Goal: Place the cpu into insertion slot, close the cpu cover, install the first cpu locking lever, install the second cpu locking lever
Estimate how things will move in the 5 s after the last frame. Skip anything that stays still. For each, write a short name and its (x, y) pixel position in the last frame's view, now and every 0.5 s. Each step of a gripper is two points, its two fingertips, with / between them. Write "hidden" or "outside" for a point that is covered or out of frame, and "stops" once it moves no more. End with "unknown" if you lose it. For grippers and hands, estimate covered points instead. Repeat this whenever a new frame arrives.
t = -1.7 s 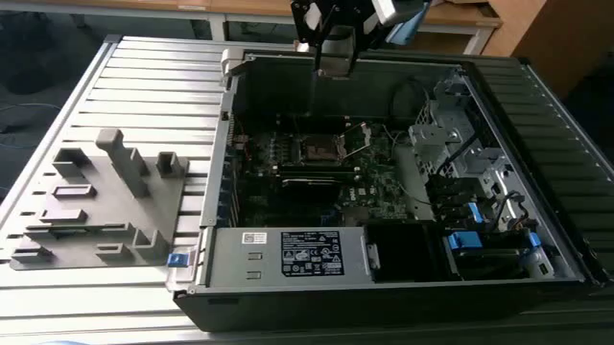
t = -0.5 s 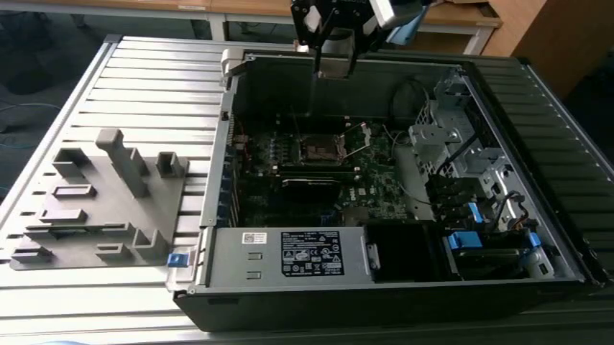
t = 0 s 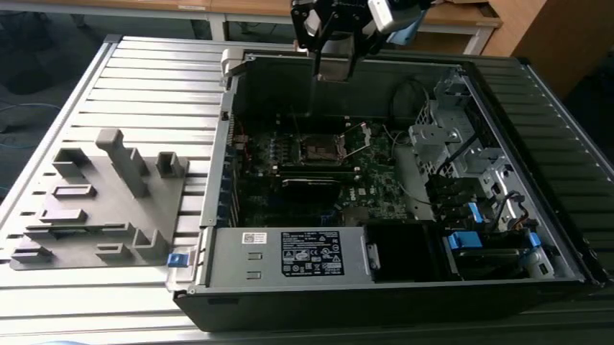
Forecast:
silver square cpu: (333, 70) (333, 71) (333, 73) (333, 75) (333, 77) (333, 79) (333, 80) (333, 85) (333, 89) (333, 92) (333, 96)
gripper: (345, 77)/(318, 76) (345, 78)/(318, 78) (345, 78)/(318, 78) (345, 80)/(318, 79) (345, 83)/(319, 83) (345, 83)/(319, 83) (345, 85)/(319, 85) (345, 89)/(319, 88) (345, 92)/(319, 92) (345, 95)/(320, 95) (345, 98)/(320, 99)

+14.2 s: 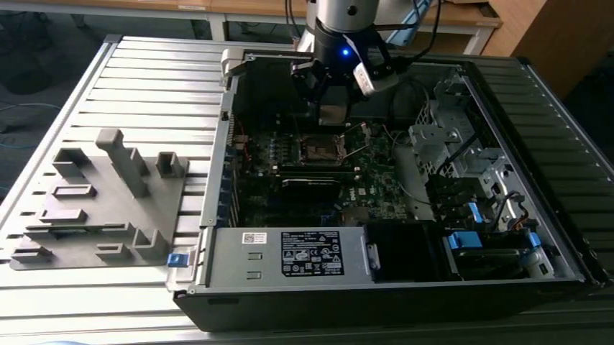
silver square cpu: (332, 115) (331, 118) (330, 120) (329, 123) (328, 125) (328, 127) stops
gripper: (344, 114)/(321, 115) (344, 115)/(320, 116) (343, 118)/(319, 118) (341, 121)/(318, 121) (341, 124)/(318, 125) (340, 125)/(318, 126) stops

